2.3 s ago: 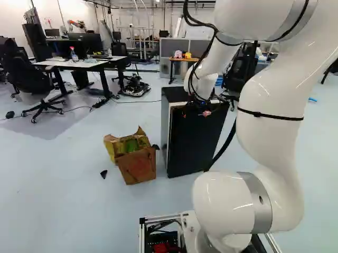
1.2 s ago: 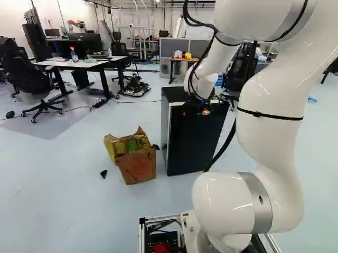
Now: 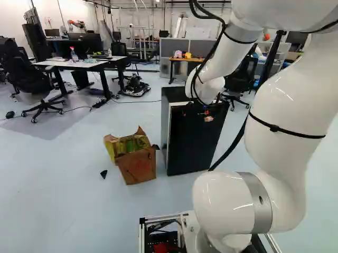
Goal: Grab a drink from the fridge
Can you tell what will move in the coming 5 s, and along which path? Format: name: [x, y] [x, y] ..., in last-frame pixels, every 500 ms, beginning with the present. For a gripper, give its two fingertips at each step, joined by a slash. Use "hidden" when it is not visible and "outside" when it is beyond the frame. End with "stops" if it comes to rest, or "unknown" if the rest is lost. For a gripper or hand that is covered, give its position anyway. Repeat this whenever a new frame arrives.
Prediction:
robot's right gripper: [184, 114]/[204, 113] [184, 107]/[203, 106] [183, 99]/[202, 99] [183, 93]/[202, 92] [183, 88]/[202, 88] [185, 87]/[203, 86] [186, 85]/[203, 85] [184, 87]/[201, 87] [184, 90]/[201, 90] stops

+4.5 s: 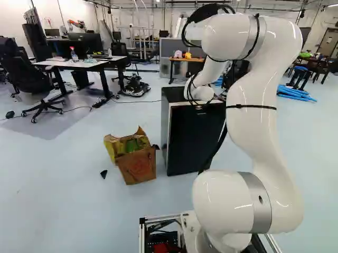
robot's right gripper: [183, 90]/[200, 90] [183, 89]/[199, 88] [185, 88]/[197, 88] [188, 87]/[194, 86] [188, 82]/[195, 82] [188, 81]/[195, 81] [188, 81]/[194, 81] [186, 83]/[193, 83] [184, 87]/[191, 87] [182, 95]/[190, 95] [181, 104]/[189, 103]

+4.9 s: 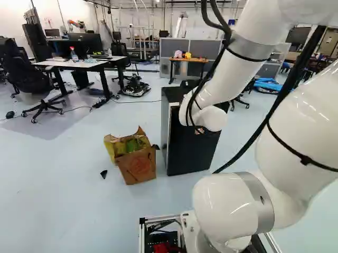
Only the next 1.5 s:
robot's right gripper: [181, 102]/[189, 102] [181, 109]/[189, 109] [181, 114]/[190, 113] [181, 114]/[190, 114]

